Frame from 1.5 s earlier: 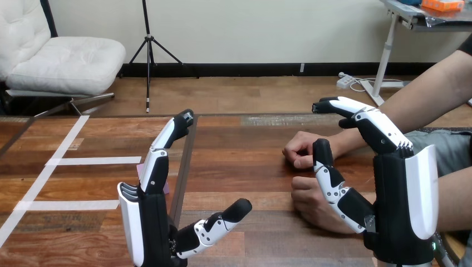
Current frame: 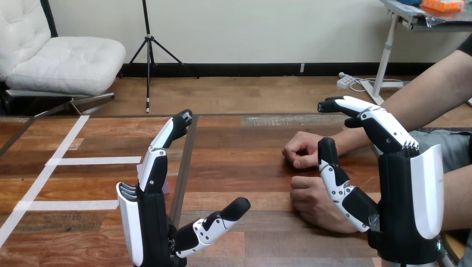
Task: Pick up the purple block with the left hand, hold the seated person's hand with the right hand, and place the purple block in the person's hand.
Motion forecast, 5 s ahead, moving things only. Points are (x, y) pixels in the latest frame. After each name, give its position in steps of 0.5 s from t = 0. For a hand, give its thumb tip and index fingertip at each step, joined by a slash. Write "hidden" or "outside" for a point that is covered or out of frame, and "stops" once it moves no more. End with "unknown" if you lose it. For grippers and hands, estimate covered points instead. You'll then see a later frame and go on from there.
left robot hand: (245, 202)/(188, 114) (240, 199)/(188, 113) (235, 196)/(189, 111) (206, 181)/(163, 104) (178, 166)/(136, 97) (174, 154)/(132, 88) (173, 150)/(133, 87) (173, 157)/(137, 98) (175, 172)/(143, 117) (176, 172)/(147, 123) (178, 173)/(150, 126)

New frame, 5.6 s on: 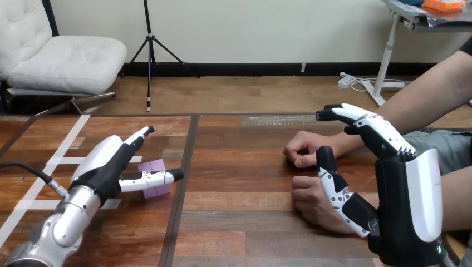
left robot hand: (181, 173)/(152, 129) (183, 177)/(153, 130) (187, 180)/(158, 131) (194, 182)/(166, 131) (198, 187)/(171, 134) (200, 195)/(175, 139) (198, 198)/(174, 143) (186, 197)/(167, 148) (173, 195)/(161, 155) (170, 197)/(162, 162) (170, 198)/(162, 163)
right robot hand: (324, 149)/(319, 116) (324, 149)/(318, 116) (324, 150)/(317, 117) (323, 150)/(315, 120) (322, 150)/(314, 121) (322, 150)/(314, 121) (322, 151)/(314, 121) (321, 152)/(313, 122) (321, 152)/(312, 124) (320, 153)/(312, 125) (320, 156)/(311, 128)

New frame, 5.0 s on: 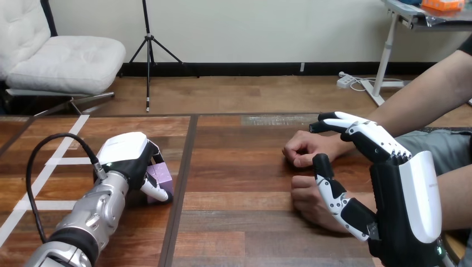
purple block: (158, 183) (158, 183) (161, 178) (166, 171) (170, 162) (174, 157) (177, 157) stops
left robot hand: (170, 198)/(162, 163) (170, 198)/(162, 163) (176, 193)/(165, 159) (185, 185)/(170, 153) (191, 173)/(172, 145) (196, 168)/(176, 140) (198, 167)/(179, 140) stops
right robot hand: (320, 156)/(311, 128) (321, 157)/(312, 129) (322, 156)/(313, 128) (323, 155)/(314, 126) (323, 155)/(315, 126) (323, 158)/(318, 126) (327, 180)/(327, 133) (337, 215)/(342, 145) (355, 230)/(357, 155) (368, 234)/(367, 158) (377, 233)/(371, 161)

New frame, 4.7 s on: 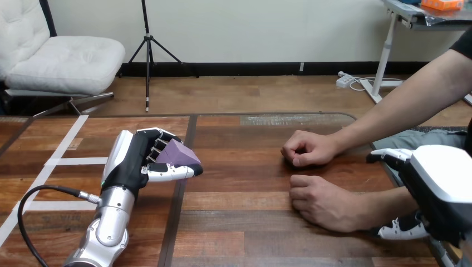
right robot hand: (372, 232)/(369, 158) (380, 233)/(372, 163) (383, 236)/(371, 171) (386, 239)/(369, 180) (386, 241)/(368, 185) (385, 243)/(367, 190) (383, 246)/(364, 191) (388, 246)/(368, 192) (386, 245)/(367, 192) (384, 241)/(368, 191) (381, 238)/(370, 190)

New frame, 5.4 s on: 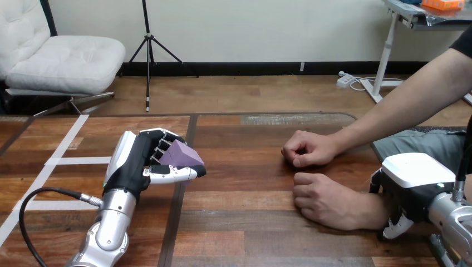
purple block: (181, 161) (181, 161) (181, 162) (181, 162) (181, 162) (181, 162) (188, 163) (197, 163) (202, 162) (207, 160) (218, 161)
left robot hand: (204, 171)/(184, 142) (204, 171)/(184, 142) (203, 172)/(184, 143) (203, 172)/(185, 143) (204, 172)/(185, 143) (204, 171)/(185, 143) (210, 172)/(191, 144) (218, 172)/(200, 145) (223, 171)/(205, 143) (227, 169)/(209, 142) (238, 169)/(222, 142)

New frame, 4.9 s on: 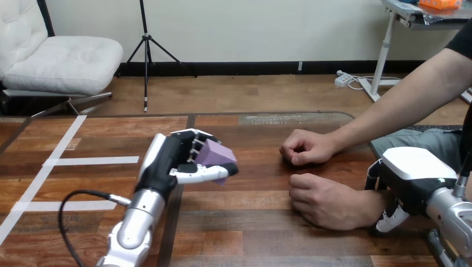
purple block: (215, 161) (229, 162) (238, 164) (243, 166) (246, 167) (247, 167) (248, 168) (252, 171) (259, 171) (264, 167) (266, 164)
left robot hand: (235, 169)/(218, 142) (249, 171)/(233, 144) (258, 172)/(242, 145) (262, 174)/(246, 145) (266, 175)/(250, 146) (266, 175)/(251, 146) (267, 176)/(252, 148) (270, 178)/(257, 150) (276, 177)/(264, 149) (281, 171)/(267, 140) (283, 167)/(268, 136)
right robot hand: (374, 230)/(369, 189) (374, 224)/(369, 184) (372, 215)/(367, 173) (369, 208)/(363, 166) (366, 207)/(360, 163) (364, 204)/(358, 160) (361, 199)/(354, 156) (357, 195)/(350, 153) (355, 191)/(348, 148) (354, 185)/(347, 143) (354, 182)/(347, 139)
human hand (nearer to camera) on the right: (298, 178)/(291, 182) (295, 167)/(277, 187) (291, 149)/(254, 198) (287, 146)/(247, 203) (285, 153)/(244, 203) (282, 152)/(242, 200) (278, 148)/(237, 198) (269, 145)/(233, 200) (260, 141)/(231, 197) (255, 140)/(232, 189) (254, 137)/(232, 184)

